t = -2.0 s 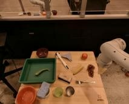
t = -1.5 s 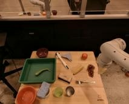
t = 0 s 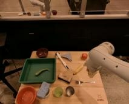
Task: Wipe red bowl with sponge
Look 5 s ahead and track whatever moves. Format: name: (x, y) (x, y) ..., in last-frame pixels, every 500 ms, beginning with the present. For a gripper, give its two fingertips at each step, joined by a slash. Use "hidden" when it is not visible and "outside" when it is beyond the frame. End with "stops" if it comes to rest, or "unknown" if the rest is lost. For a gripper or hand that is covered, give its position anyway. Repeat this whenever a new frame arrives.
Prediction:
robot's right gripper: (92, 77)/(85, 66) (81, 80)/(71, 70) (76, 82)/(66, 72) (75, 82)/(65, 72) (65, 81)/(54, 73) (53, 81)/(41, 76) (51, 84)/(39, 80) (51, 86)/(39, 83) (51, 88)/(39, 84) stops

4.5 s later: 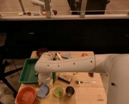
blue sponge: (44, 90) (44, 90) (44, 90) (44, 90) (43, 90) (37, 90) (27, 91) (24, 91) (23, 92) (24, 92) (26, 93)
robot's right gripper: (51, 88)/(39, 85) (51, 89)/(39, 85) (49, 88)/(41, 86) (49, 88)/(41, 86) (49, 88)/(41, 86) (44, 87)/(35, 85) (33, 87)/(24, 87) (28, 87)/(18, 88) (28, 87)/(18, 88) (29, 87)/(19, 89) (31, 89)/(22, 90)

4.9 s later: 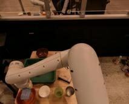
blue sponge: (26, 93) (27, 95) (27, 96) (25, 95) (23, 95) (22, 97) (26, 97) (26, 94) (21, 96) (21, 98) (26, 98)
robot's right gripper: (30, 89)/(21, 90) (31, 90)/(22, 91) (31, 92)/(22, 92) (31, 92)/(22, 92) (29, 89)/(21, 90) (25, 93)/(16, 94) (30, 94)/(21, 95) (31, 90)/(22, 91) (25, 91)/(16, 93) (26, 94)/(16, 97) (31, 94)/(22, 95)

